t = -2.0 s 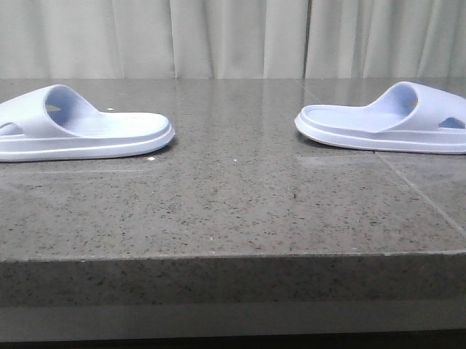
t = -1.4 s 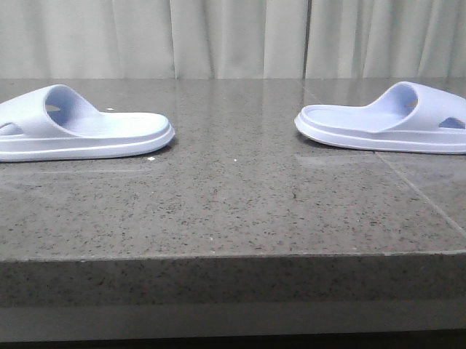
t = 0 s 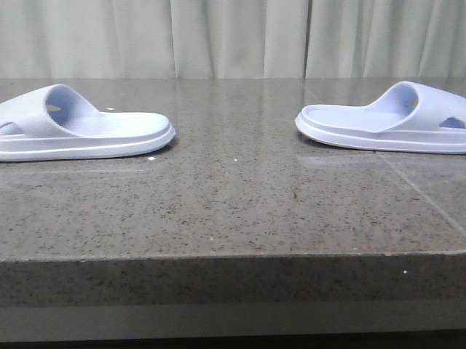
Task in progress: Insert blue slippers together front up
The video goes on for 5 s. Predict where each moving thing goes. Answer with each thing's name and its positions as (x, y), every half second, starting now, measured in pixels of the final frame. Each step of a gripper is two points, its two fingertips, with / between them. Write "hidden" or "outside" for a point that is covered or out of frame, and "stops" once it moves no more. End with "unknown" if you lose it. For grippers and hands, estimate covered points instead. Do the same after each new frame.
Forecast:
pale blue slipper: (70, 131) (70, 131) (70, 131) (70, 131) (70, 131) (70, 131) (70, 130) (71, 128) (98, 113) (145, 125) (162, 128)
robot's left gripper: outside outside outside outside outside outside outside outside (1, 68)/(5, 64) (65, 80)/(69, 76) (70, 80)/(74, 76)

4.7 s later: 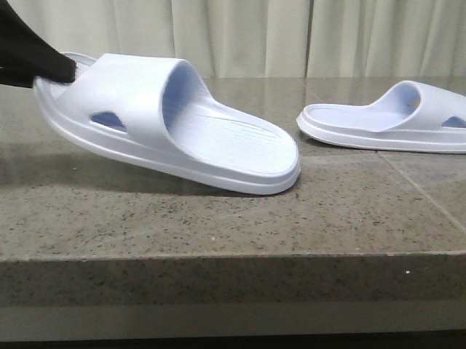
pale blue slipper: (165, 129) (161, 128) (159, 127) (159, 126) (161, 112) (186, 123) (200, 134) (190, 135) (176, 137) (184, 137) (191, 137)
pale blue slipper: (399, 124) (399, 124) (399, 124) (398, 123) (429, 93) (415, 65) (359, 59) (295, 82) (233, 115) (244, 112) (253, 110)
robot's left gripper: (73, 80)/(76, 76) (68, 81)/(72, 76) (68, 81)/(71, 77) (68, 81)/(72, 76) (71, 64)/(74, 59) (111, 112)/(114, 107) (109, 121)/(112, 117) (107, 122)/(111, 118) (92, 129)/(96, 125) (91, 129)/(95, 125) (104, 124)/(107, 120)
robot's right gripper: outside outside outside outside outside outside (454, 8)/(460, 16) (366, 59)/(372, 66) (300, 105)/(307, 111) (298, 105)/(304, 111) (336, 86)/(368, 114)

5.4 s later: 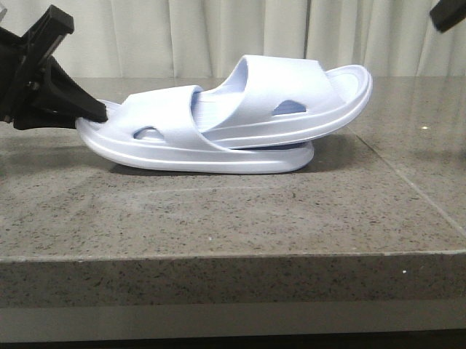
pale blue slipper: (194, 137) (222, 143) stops
pale blue slipper: (257, 110) (288, 112) (284, 113) stops
robot's left gripper: (106, 124)/(109, 120) (129, 130)/(133, 126) (102, 130)/(131, 110) outside outside outside outside outside outside outside outside
robot's right gripper: (435, 24)/outside outside outside outside outside outside outside stops

